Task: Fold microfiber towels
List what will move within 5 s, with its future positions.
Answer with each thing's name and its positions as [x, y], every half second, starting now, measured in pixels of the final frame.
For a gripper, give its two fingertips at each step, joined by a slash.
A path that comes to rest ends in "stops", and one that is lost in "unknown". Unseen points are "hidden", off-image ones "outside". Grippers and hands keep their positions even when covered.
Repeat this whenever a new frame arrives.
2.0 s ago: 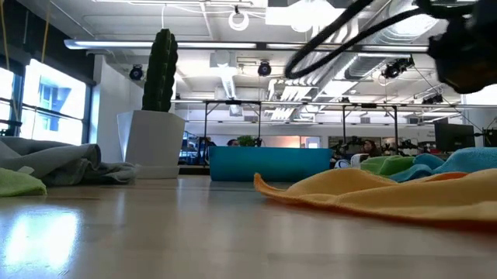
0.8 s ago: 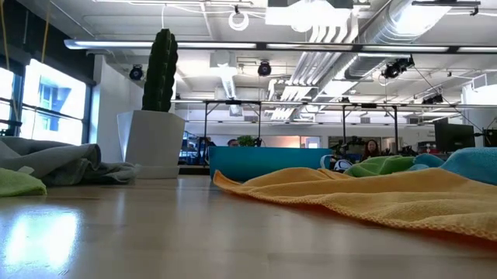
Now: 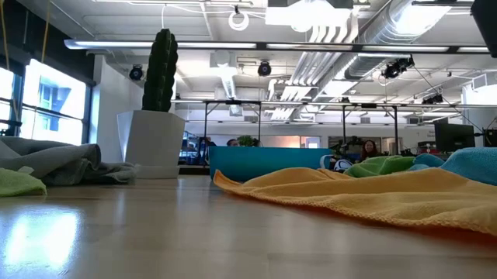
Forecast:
orange microfiber towel: [377, 197] [388, 184] [429, 133] [419, 118] [392, 109] [375, 105] [372, 101] [342, 93] [285, 100] [231, 101] [239, 106]
robot's left gripper: outside outside [280, 11]/[270, 0] outside [389, 11]/outside [327, 93]/[328, 88] [294, 150]/[294, 150] [204, 88]/[204, 88] [140, 19]/[140, 19] [127, 20]/[127, 20] [156, 42]/[156, 42]
robot's right gripper: outside outside outside outside outside outside outside outside outside [332, 5]/[332, 5] [336, 9]/[336, 9]

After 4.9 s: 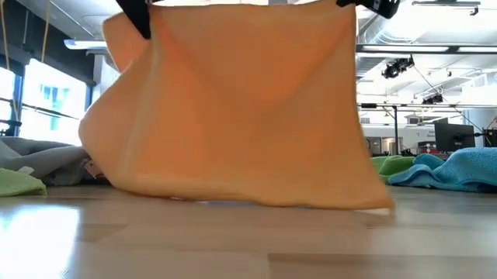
orange microfiber towel: [237, 107] [246, 100] [257, 99] [265, 114] [268, 137] [272, 159] [266, 171] [267, 177] [266, 181] [268, 184] [268, 184]
robot's left gripper: [148, 37]/[148, 37] [165, 51]/[165, 51] [180, 47]/[180, 47] [125, 75]/[125, 75] [127, 112]/[127, 112] [166, 118]/[166, 118] [169, 149]/[169, 149] [184, 156]/[184, 156] [180, 152]/[177, 157] [141, 149]/[129, 152] [127, 170]/[112, 174]
robot's right gripper: [338, 10]/[338, 10] [337, 26]/[337, 26] [360, 29]/[360, 29] [433, 49]/[433, 49] [464, 89]/[464, 89] [397, 126]/[397, 126] [367, 133]/[367, 133] [374, 157]/[374, 157] [391, 143]/[392, 145] [364, 126]/[368, 132] [382, 168]/[386, 176]

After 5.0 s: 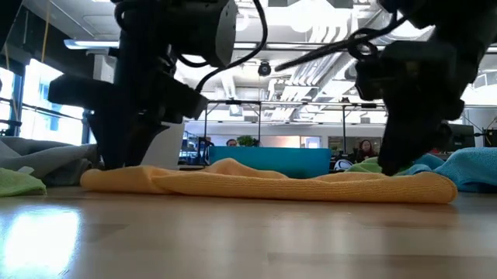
orange microfiber towel: [268, 184] [271, 186] [272, 187] [272, 187] [269, 187] [273, 186] [273, 187] [273, 187] [293, 187] [325, 186] [357, 186]
robot's left gripper: [127, 170]/[112, 174] [116, 177]/[102, 183] [145, 152]/[131, 156] [165, 175]/[155, 178] [154, 187]/[143, 191] [156, 188]/[146, 193] [155, 189]/[144, 193] [156, 189]/[146, 193] [171, 189]/[163, 193] [178, 168]/[175, 172] [135, 154]/[128, 159]
robot's right gripper: [382, 168]/[386, 176] [421, 193]/[422, 194] [398, 142]/[400, 148] [419, 156]/[435, 165] [402, 178]/[426, 190] [391, 185]/[416, 198] [402, 177]/[425, 187] [403, 193]/[428, 200] [399, 196]/[413, 200] [418, 202]/[419, 202] [468, 180]/[468, 180]

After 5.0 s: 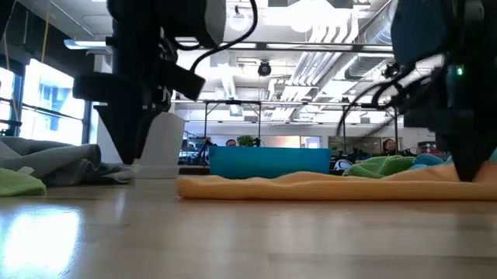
orange microfiber towel: [357, 186] [373, 177] [342, 169] [287, 172] [264, 176] [261, 180] [260, 182] stops
robot's left gripper: [135, 154]/[128, 159] [125, 92]/[122, 86] [114, 14]/outside outside outside outside [121, 5]/outside [150, 49]/[140, 41] [204, 115]/[197, 113] [196, 179]/[189, 183] [194, 192]/[186, 197]
robot's right gripper: [468, 180]/[468, 180] [450, 131]/[450, 131] [319, 123]/[319, 123] [238, 145]/[238, 145] [215, 146]/[215, 146] [208, 141]/[227, 149] [290, 87]/[303, 86] [382, 126]/[387, 118] [336, 151]/[356, 164] [329, 163]/[349, 175] [337, 169]/[357, 178]

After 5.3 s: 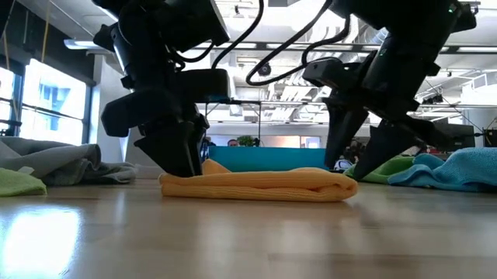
orange microfiber towel: [259, 184] [259, 184] [259, 183] [258, 178] [244, 159] [225, 128] [226, 119] [236, 136] [250, 144] [264, 153] hidden
robot's left gripper: [192, 193]/[185, 198] [191, 194]/[184, 198] [191, 189]/[188, 192] [184, 112]/[185, 104] [182, 18]/outside outside outside outside stops
robot's right gripper: [327, 167]/[353, 179] [309, 186]/[339, 200] [318, 191]/[320, 192] [316, 176]/[316, 176] [263, 129]/[263, 129] [245, 98]/[245, 98] [234, 63]/[234, 63] [250, 108]/[250, 108] [280, 128]/[280, 128] [281, 128]/[285, 129] [299, 112]/[307, 114]

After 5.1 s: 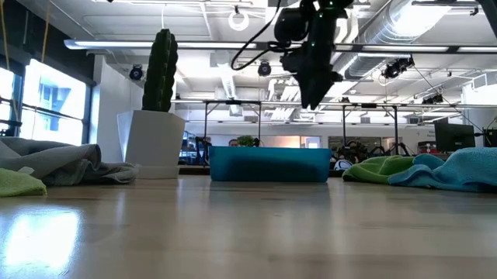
gray microfiber towel: [54, 163] [54, 163] [54, 163] [54, 163] [64, 159] [210, 70] [163, 120] [134, 150] [133, 150] [133, 154] [134, 157]
robot's left gripper: outside [137, 57]/[140, 47] [61, 123]/[63, 121] [43, 141]/[48, 143] [71, 133]/[72, 132] outside [157, 94]/[158, 90] [160, 89]/[153, 80] [162, 57]/[149, 37] [137, 173]/[123, 171] [161, 185]/[154, 189]
robot's right gripper: [305, 110]/[312, 111] [296, 100]/[303, 102] [277, 85]/[284, 90] [290, 76]/[296, 81] [291, 62]/[299, 66] [288, 8]/[296, 16] outside/[302, 3] outside/[305, 7] [304, 4]/[311, 11] stops

